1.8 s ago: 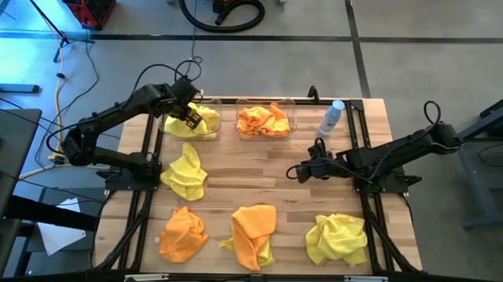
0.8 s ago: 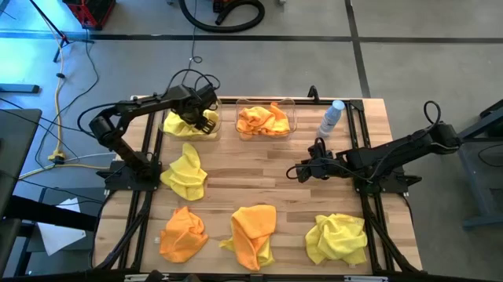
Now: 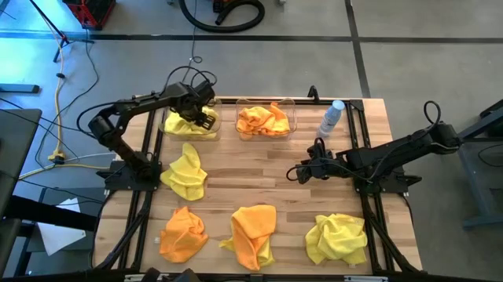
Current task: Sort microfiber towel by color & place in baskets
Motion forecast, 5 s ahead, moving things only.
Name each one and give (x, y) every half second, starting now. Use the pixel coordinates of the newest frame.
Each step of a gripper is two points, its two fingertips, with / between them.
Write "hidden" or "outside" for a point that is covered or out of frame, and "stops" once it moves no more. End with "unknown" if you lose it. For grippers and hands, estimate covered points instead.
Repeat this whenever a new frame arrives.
robot's left gripper: (193, 119)/(199, 122) (193, 117)/(198, 120) (193, 117)/(198, 120) (191, 114)/(197, 116) (192, 118)/(198, 121) (186, 129)/(192, 130) (191, 112)/(196, 113) (195, 123)/(201, 125) (195, 114)/(201, 115) (205, 121)/(210, 123) (219, 164)/(223, 168)
robot's right gripper: (296, 166)/(301, 163) (296, 166)/(301, 163) (296, 166)/(301, 163) (296, 167)/(301, 164) (296, 165)/(301, 162) (296, 165)/(301, 162) (296, 165)/(301, 163) (296, 163)/(301, 161) (296, 161)/(301, 159) (295, 160)/(300, 159) (291, 175)/(295, 171)

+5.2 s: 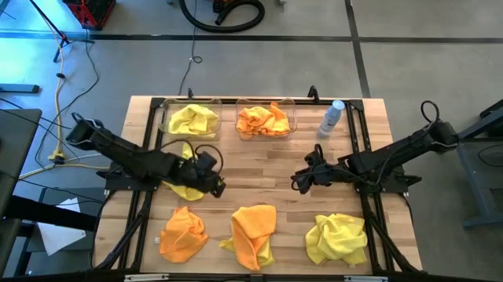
yellow microfiber towel: (336, 237) (336, 237) (336, 237) (336, 237) (336, 237) (330, 234) (308, 228) (268, 191) (237, 169) (231, 166) (233, 162)
robot's left gripper: (219, 174)/(223, 178) (218, 177)/(223, 181) (218, 176)/(223, 180) (218, 175)/(222, 180) (208, 170)/(211, 176) (205, 163)/(207, 170) (204, 159)/(206, 166) (223, 157)/(223, 166) (233, 147)/(234, 162) (239, 150)/(241, 162) (237, 155)/(237, 155)
robot's right gripper: (291, 178)/(295, 174) (306, 186)/(311, 182) (335, 210)/(340, 206) (340, 224)/(345, 220) (340, 243)/(346, 236) (331, 252)/(335, 246) (317, 232)/(317, 232) (281, 178)/(281, 178) (240, 156)/(240, 156) (235, 158)/(235, 158) (247, 160)/(247, 159)

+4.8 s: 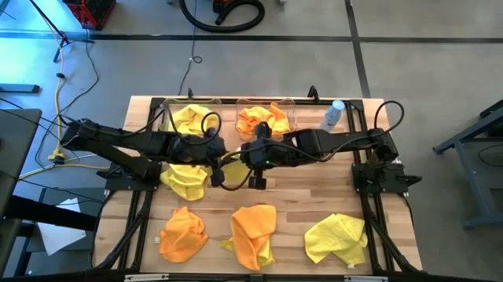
yellow microfiber towel: (231, 167) (235, 155) (185, 114) (197, 115) (195, 121) stops
robot's left gripper: (237, 157)/(238, 157) (229, 141)/(229, 141) (182, 98)/(182, 98) (199, 94)/(199, 94) (215, 115)/(215, 115) (212, 107)/(216, 110) (209, 108)/(212, 115) (210, 120)/(211, 126) (209, 119)/(210, 126) (204, 110)/(207, 116) (217, 139)/(221, 145)
robot's right gripper: (243, 159)/(243, 159) (269, 167)/(270, 160) (281, 166)/(284, 161) (288, 167)/(291, 165) (288, 164)/(291, 163) (289, 164)/(292, 163) (290, 169)/(293, 168) (290, 171)/(293, 170) (290, 170)/(293, 169) (290, 170)/(292, 168) (282, 177)/(284, 173)

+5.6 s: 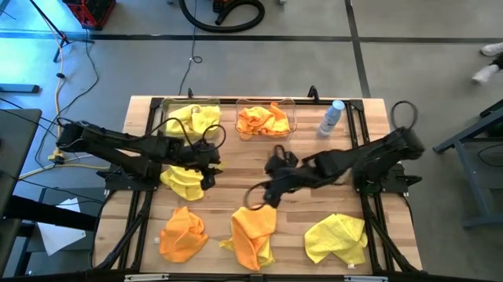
orange microfiber towel: (252, 233) (252, 233) (252, 233) (263, 192) (275, 151) (281, 104) (284, 115) (275, 124) (269, 117) stops
robot's left gripper: (221, 164)/(222, 171) (207, 167)/(207, 175) (203, 173)/(202, 180) (202, 175)/(201, 183) (205, 170)/(204, 177) (210, 150)/(211, 157) (210, 145)/(213, 151) (214, 147)/(217, 152) stops
robot's right gripper: (261, 185)/(267, 175) (251, 213)/(259, 208) (258, 219)/(260, 218) (258, 197)/(258, 197) (275, 136)/(275, 136) (282, 89)/(282, 89) (297, 105)/(297, 105) (284, 123)/(284, 123) (272, 93)/(272, 93) (273, 114)/(273, 114) (277, 125)/(277, 125)

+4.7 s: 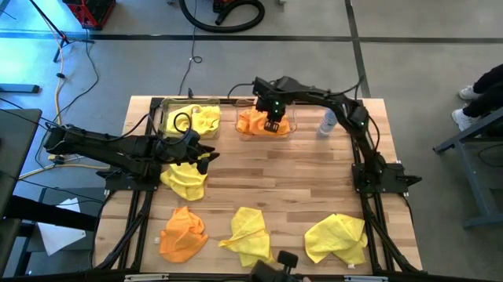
yellow microfiber towel: (185, 174) (185, 174) (185, 174) (185, 174) (185, 174) (185, 174) (185, 174) (185, 174) (185, 174) (185, 175) (196, 167)
robot's left gripper: (215, 150)/(219, 154) (215, 150)/(219, 155) (215, 149)/(219, 154) (215, 148)/(219, 153) (214, 148)/(218, 152) (214, 148)/(218, 152) (214, 148)/(217, 154) (206, 148)/(210, 155) (184, 161)/(189, 167) (181, 173)/(185, 176) (200, 176)/(200, 176)
robot's right gripper: (274, 120)/(274, 120) (278, 124)/(278, 124) (286, 114)/(286, 114) (287, 116)/(290, 111) (272, 114)/(276, 110) (268, 124)/(271, 120) (274, 113)/(278, 109) (284, 135)/(290, 131) (296, 176)/(302, 174) (303, 192)/(306, 189) (316, 186)/(316, 186)

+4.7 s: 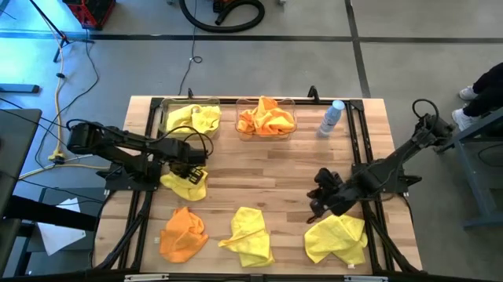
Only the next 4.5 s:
yellow microfiber towel: (186, 178) (203, 160) (203, 135) (187, 116) (187, 118) stops
robot's left gripper: (184, 175)/(184, 175) (209, 168)/(209, 168) (197, 123)/(197, 123) (172, 106)/(172, 106) (188, 113)/(189, 113) (179, 106)/(186, 109) (183, 109)/(190, 111) (180, 123)/(186, 125) (179, 100)/(186, 100) (179, 110)/(185, 111)
robot's right gripper: (307, 195)/(307, 195) (320, 175)/(320, 175) (323, 163)/(323, 163) (323, 155)/(323, 155) stops

